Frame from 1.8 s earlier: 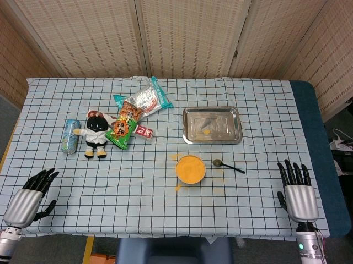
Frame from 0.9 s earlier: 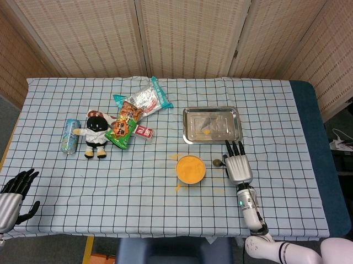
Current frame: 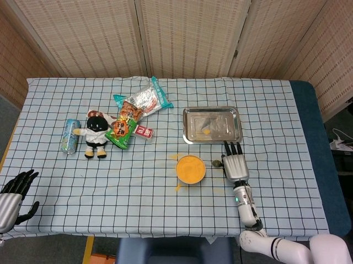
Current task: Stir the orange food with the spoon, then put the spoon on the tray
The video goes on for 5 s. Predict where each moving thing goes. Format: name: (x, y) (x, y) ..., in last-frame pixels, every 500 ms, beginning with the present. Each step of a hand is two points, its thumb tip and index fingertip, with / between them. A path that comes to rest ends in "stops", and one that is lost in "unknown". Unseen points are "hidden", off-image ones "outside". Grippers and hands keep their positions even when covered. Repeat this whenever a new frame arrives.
dark spoon: (227, 166) (227, 167) (223, 164) (206, 162) (194, 164) stops
right robot hand: (224, 167)/(222, 157) (224, 167)/(222, 157) (219, 164)/(218, 154) (202, 162)/(200, 152) (194, 164)/(191, 153) (207, 163)/(204, 153) (212, 162)/(210, 152) stops

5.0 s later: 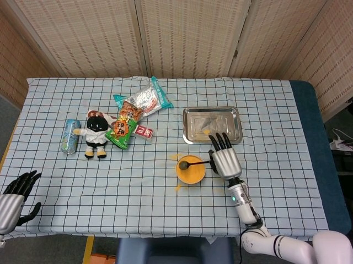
dark spoon: (195, 164) (205, 162) (197, 162) (197, 166) (198, 165) (194, 160) (199, 166) (205, 171) (208, 174) (204, 172) (201, 171)
left robot hand: (40, 202)/(41, 174) (43, 203)/(46, 174) stops
right robot hand: (211, 161)/(210, 152) (222, 161)/(221, 150) (214, 160)/(212, 149) (212, 163)/(209, 151) (214, 162)/(210, 150) (211, 158)/(207, 147) (215, 164)/(211, 152) (222, 168)/(217, 156) (224, 171)/(220, 159) (220, 168)/(216, 157) (217, 167)/(213, 155)

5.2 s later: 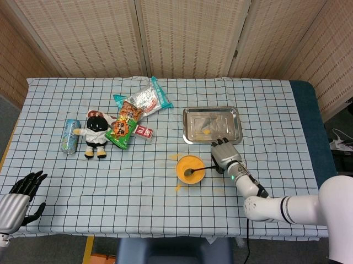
dark spoon: (200, 170) (206, 173) (202, 172) (197, 166) (197, 162) (198, 163) (202, 159) (207, 132) (204, 132) (202, 134) (202, 134)
right robot hand: (216, 167)/(212, 156) (222, 170)/(218, 158) (217, 167)/(213, 156) (213, 162)/(210, 151) (213, 160)/(210, 148) (213, 160)/(210, 149) (218, 157)/(215, 145) (223, 134)/(223, 125) (221, 133)/(219, 118) (246, 152)/(243, 127) (281, 175)/(282, 148)

